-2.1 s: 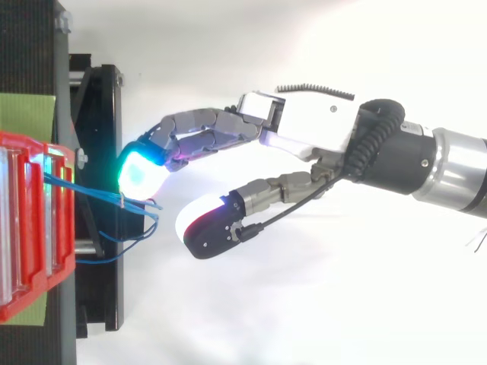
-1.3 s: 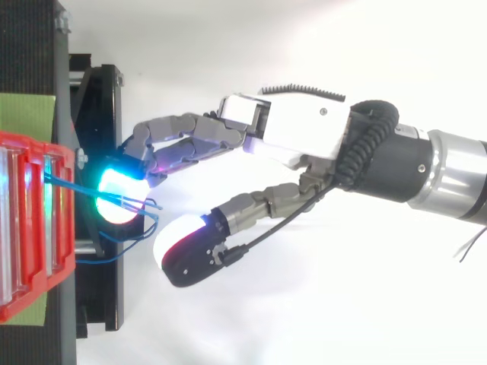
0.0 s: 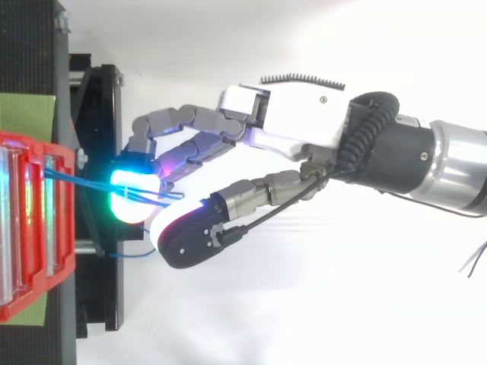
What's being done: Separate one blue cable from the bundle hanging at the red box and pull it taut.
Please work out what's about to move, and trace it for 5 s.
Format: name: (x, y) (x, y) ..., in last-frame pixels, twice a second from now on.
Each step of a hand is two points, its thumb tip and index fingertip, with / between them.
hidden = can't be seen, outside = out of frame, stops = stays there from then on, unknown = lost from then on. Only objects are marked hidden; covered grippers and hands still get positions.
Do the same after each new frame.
blue cable: (122, 189) (128, 186) (131, 196) (139, 199) (148, 195) (158, 193) (167, 192) (172, 191) (177, 184) (181, 179) (184, 173)
blue cable: (135, 198) (136, 195) (137, 203) (141, 206) (144, 200) (151, 197) (157, 196) (161, 195) (168, 190) (172, 185) (175, 180)
blue cable with yellow tag: (137, 202) (140, 200) (139, 208) (139, 211) (141, 207) (146, 204) (151, 202) (155, 202) (156, 202) (136, 217) (116, 233)
robot hand: (156, 243)/(132, 221) (148, 236)/(131, 218) (145, 232)/(132, 231) (146, 236)/(146, 234) (164, 236)/(162, 229) (184, 241)/(177, 225) (202, 249)/(190, 224) (205, 252)/(196, 225) (207, 234)/(205, 218) (224, 247)/(207, 212) (241, 261)/(209, 205)

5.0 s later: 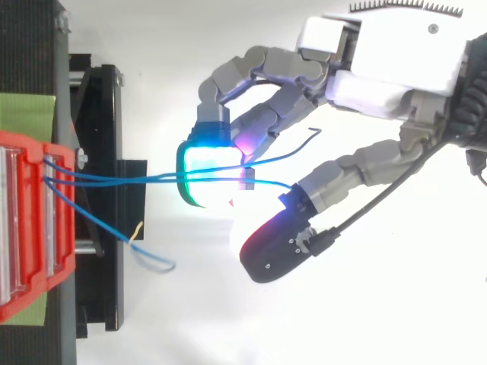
blue cable: (184, 173) (185, 170) (187, 167) (189, 165) (191, 164) (193, 163) (193, 170) (192, 176) (190, 178) (189, 181) (188, 183)
blue cable: (175, 180) (185, 177) (173, 179) (157, 183) (148, 184) (145, 184) (143, 184) stops
robot hand: (241, 261)/(209, 205) (210, 199)/(209, 204) (213, 186)/(213, 202) (225, 185)/(217, 199) (226, 181)/(222, 197) (220, 174)/(228, 195) (221, 183)/(226, 200) (222, 192)/(224, 205) (220, 195)/(221, 208) (218, 199)/(217, 210) (217, 202)/(215, 212)

